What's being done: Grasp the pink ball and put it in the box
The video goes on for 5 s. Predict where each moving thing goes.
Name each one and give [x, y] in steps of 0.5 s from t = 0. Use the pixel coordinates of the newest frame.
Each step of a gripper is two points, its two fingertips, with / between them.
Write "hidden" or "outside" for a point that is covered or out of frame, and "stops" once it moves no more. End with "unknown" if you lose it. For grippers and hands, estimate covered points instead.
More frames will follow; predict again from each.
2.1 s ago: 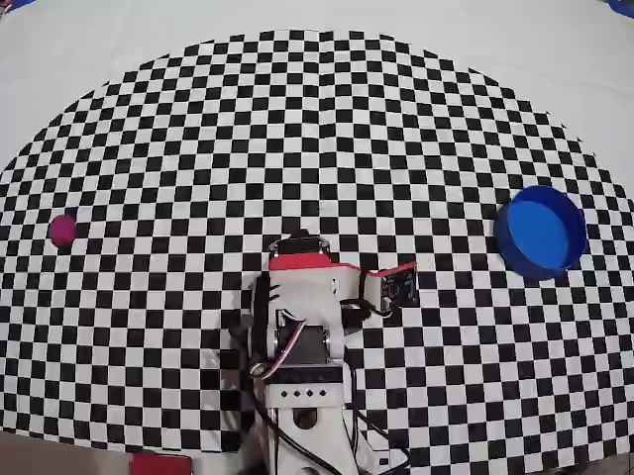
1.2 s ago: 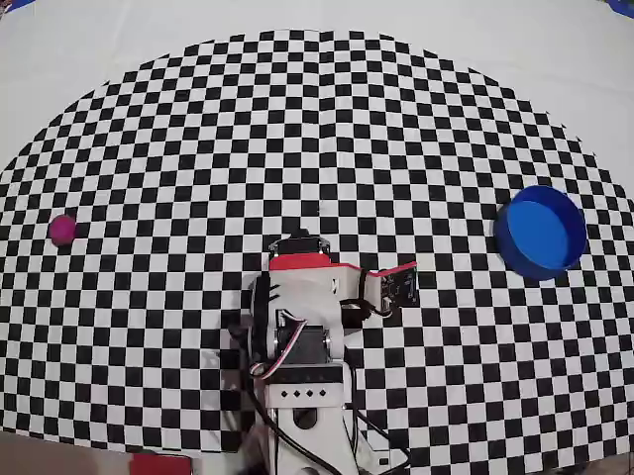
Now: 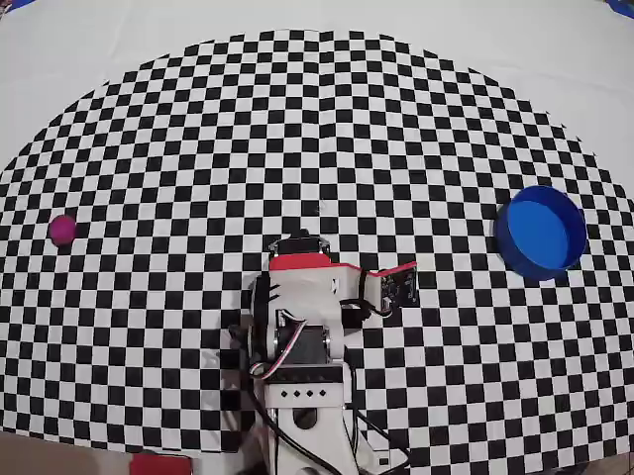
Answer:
gripper: [306, 210]/[306, 210] [306, 210]/[306, 210] [304, 210]/[304, 210] [304, 210]/[304, 210] [304, 210]/[304, 210] [304, 210]/[304, 210] [304, 210]/[304, 210] [304, 210]/[304, 210] [303, 161]/[295, 135] [312, 135]/[279, 112] [316, 126]/[265, 124]

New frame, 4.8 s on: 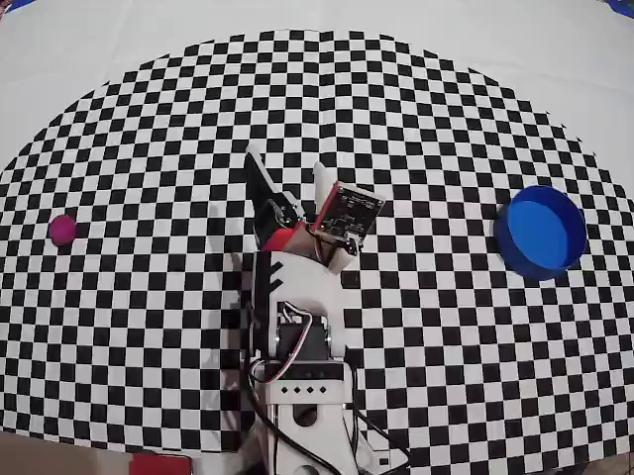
gripper: [316, 131]/[268, 122] [316, 117]/[265, 120] [277, 117]/[226, 127] [231, 127]/[182, 143] [170, 150]/[126, 176] [131, 174]/[92, 206] [106, 193]/[71, 230] [95, 208]/[63, 245] [92, 210]/[61, 248] [95, 216]/[64, 253] [90, 213]/[61, 249]

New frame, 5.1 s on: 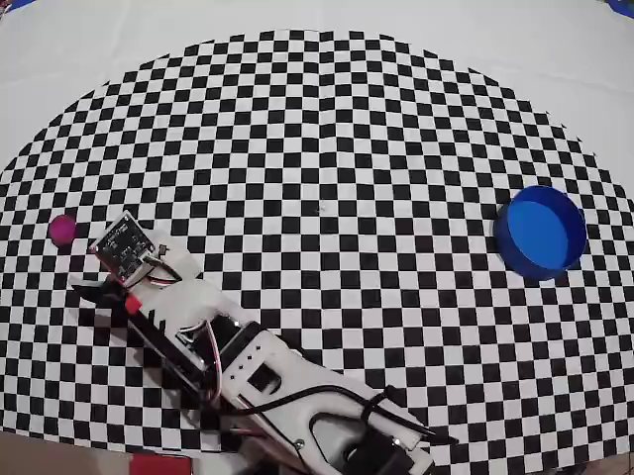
gripper: [89, 211]/[60, 247] [89, 202]/[60, 236] [88, 191]/[59, 223] [84, 188]/[57, 219] [79, 190]/[53, 221] [74, 192]/[49, 222] [70, 188]/[46, 218] [67, 188]/[44, 218] [65, 190]/[43, 219] [63, 192]/[41, 221] [60, 189]/[38, 218]

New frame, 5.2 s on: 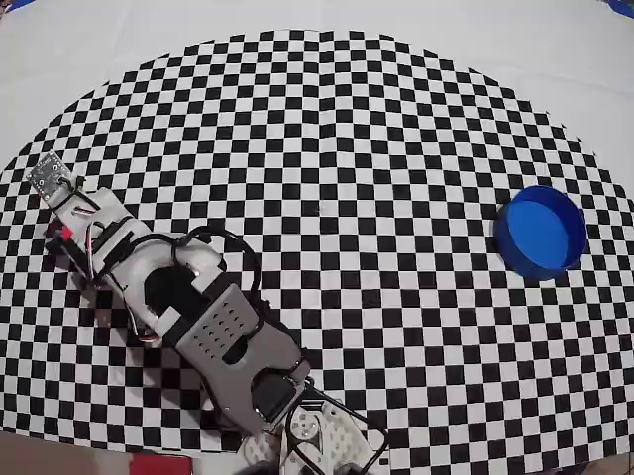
gripper: [60, 190]/[39, 218] [59, 189]/[38, 217] [58, 189]/[37, 216] [57, 188]/[37, 215] [56, 188]/[36, 214] [57, 193]/[37, 220] [55, 195]/[35, 222] [55, 195]/[46, 207] [56, 196]/[47, 208] [50, 185]/[40, 198] [58, 168]/[47, 182]

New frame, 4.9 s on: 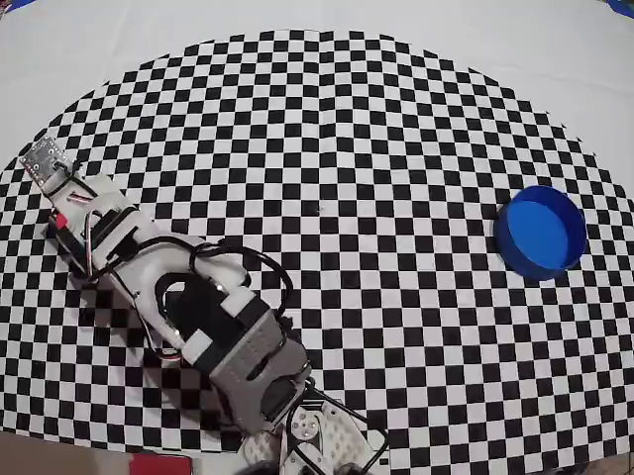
gripper: [55, 174]/[44, 187] [64, 159]/[52, 173] [100, 148]/[85, 161] [151, 126]/[133, 138] [229, 106]/[208, 113] [299, 100]/[277, 103] [354, 111]/[332, 110] [421, 129]/[400, 123] [476, 156]/[456, 146] [516, 184]/[498, 171] [536, 200]/[518, 186]

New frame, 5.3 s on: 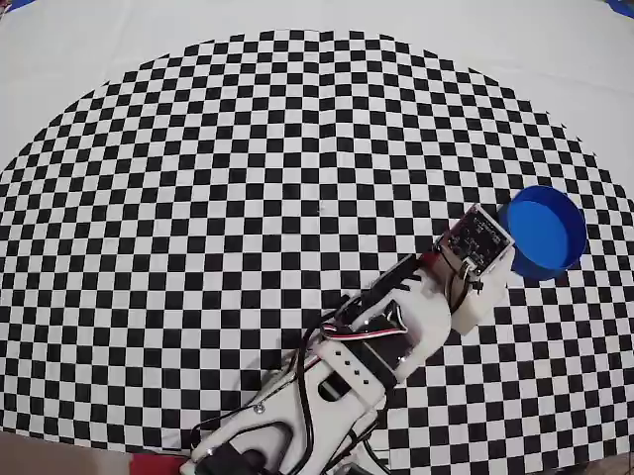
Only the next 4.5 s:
gripper: [538, 208]/[521, 194] [548, 204]/[532, 190] [559, 204]/[544, 190] [571, 199]/[557, 185] [583, 196]/[569, 183] [587, 195]/[573, 182] [591, 191]/[578, 179] [594, 189]/[581, 177] stops

